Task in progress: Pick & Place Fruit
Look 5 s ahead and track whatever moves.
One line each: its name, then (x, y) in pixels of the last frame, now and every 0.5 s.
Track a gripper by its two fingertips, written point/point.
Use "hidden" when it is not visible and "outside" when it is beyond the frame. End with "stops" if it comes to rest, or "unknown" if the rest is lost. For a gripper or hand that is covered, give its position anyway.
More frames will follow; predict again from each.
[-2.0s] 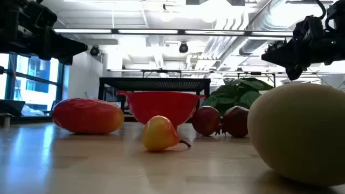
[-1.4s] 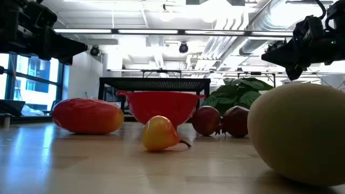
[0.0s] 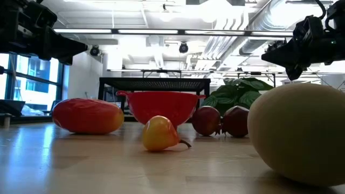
robot's left gripper: (85, 51)/(84, 50) (85, 51)/(84, 50) (85, 50)/(84, 49) (85, 51)/(84, 49) (86, 50)/(84, 49) (85, 50)/(84, 49) (86, 47)/(85, 46) (88, 43)/(87, 41) (110, 46)/(109, 44) (131, 37)/(130, 36) (147, 40)/(143, 37)
robot's right gripper: (262, 59)/(262, 59) (262, 59)/(262, 59) (262, 58)/(262, 58) (263, 47)/(263, 47) (270, 21)/(270, 21) (269, 22)/(269, 22) (262, 28)/(262, 28) (255, 49)/(255, 49) (255, 53)/(255, 53) (255, 54)/(255, 54) (256, 57)/(256, 57)

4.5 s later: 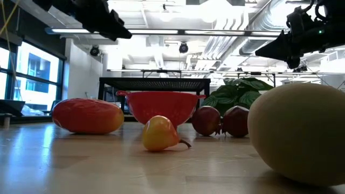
red colander: (162, 109) (162, 109) (162, 109) (162, 109) (162, 109) (162, 109) (162, 109) (162, 108) (163, 104) (162, 88) (162, 49)
robot's left gripper: (131, 37)/(130, 36) (147, 40)/(143, 37) (164, 46)/(155, 38) (167, 71)/(160, 64) (164, 91)/(156, 87) (160, 110)/(152, 109) (159, 110)/(154, 109) (158, 109)/(156, 109) (161, 105)/(160, 105) (161, 76)/(161, 75) (161, 29)/(161, 28)
robot's right gripper: (255, 54)/(255, 54) (256, 57)/(256, 57) (256, 58)/(256, 58) (257, 62)/(257, 62) stops

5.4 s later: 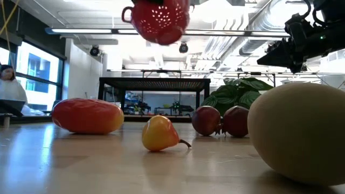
red colander: (159, 16) (147, 35) (142, 51) (139, 64) (139, 65) (139, 65) (140, 66) (138, 66) (141, 66) (141, 71) (142, 71)
robot's left gripper: (162, 5)/(162, 5) (152, 30)/(152, 30) (146, 49)/(147, 49) (148, 62)/(148, 62) (149, 62)/(149, 62) (150, 62)/(150, 62) (152, 61)/(152, 61) (148, 64)/(148, 64) (151, 63)/(151, 63) (150, 70)/(150, 70) (151, 70)/(152, 71)

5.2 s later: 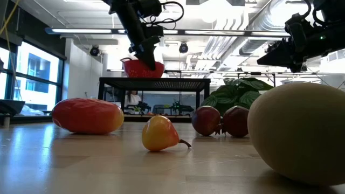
robot's left gripper: (152, 70)/(154, 70) (155, 62)/(158, 62) (165, 38)/(169, 34) (173, 19)/(174, 13) (173, 13)/(173, 13) (148, 17)/(148, 17) (116, 16)/(116, 16) (108, 19)/(108, 19) (107, 25)/(107, 25) (106, 29)/(106, 29) (107, 29)/(107, 29)
robot's right gripper: (257, 63)/(257, 63) (257, 63)/(257, 63) (257, 63)/(257, 63) (257, 63)/(257, 63) (257, 63)/(257, 63) (257, 62)/(257, 62) (255, 54)/(255, 54) (255, 53)/(255, 53) (255, 52)/(255, 52) (245, 52)/(245, 52) (239, 38)/(239, 38)

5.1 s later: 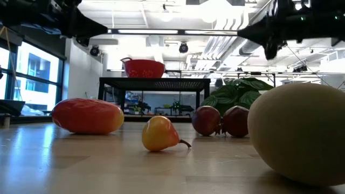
robot's left gripper: (108, 29)/(107, 29) (108, 29)/(108, 29) (109, 30)/(109, 30) (109, 30)/(109, 30) (106, 23)/(106, 23) (108, 19)/(108, 19) (113, 27)/(113, 27) (117, 38)/(117, 38) (107, 27)/(107, 27) (108, 40)/(108, 40) (110, 42)/(110, 42)
robot's right gripper: (236, 32)/(236, 32) (219, 24)/(219, 24) (216, 14)/(216, 14) (206, 18)/(206, 18) (204, 31)/(204, 31) (207, 42)/(207, 42) (213, 29)/(213, 29) (215, 38)/(215, 38) (216, 41)/(216, 41) (218, 42)/(218, 42) (223, 50)/(223, 50)

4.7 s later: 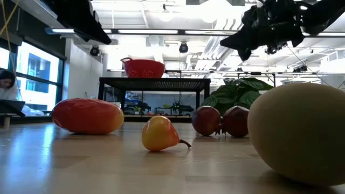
robot's left gripper: (110, 42)/(110, 42) (110, 42)/(110, 42) (110, 42)/(110, 42) (111, 43)/(109, 40) (115, 47)/(104, 35) (112, 47)/(97, 28) (111, 69)/(94, 57) (104, 94)/(85, 87) (98, 110)/(77, 108) (96, 116)/(73, 115) (96, 122)/(74, 124)
robot's right gripper: (219, 43)/(219, 43) (224, 51)/(224, 51) (225, 48)/(225, 48) (225, 48)/(225, 48) (224, 49)/(224, 49) stops

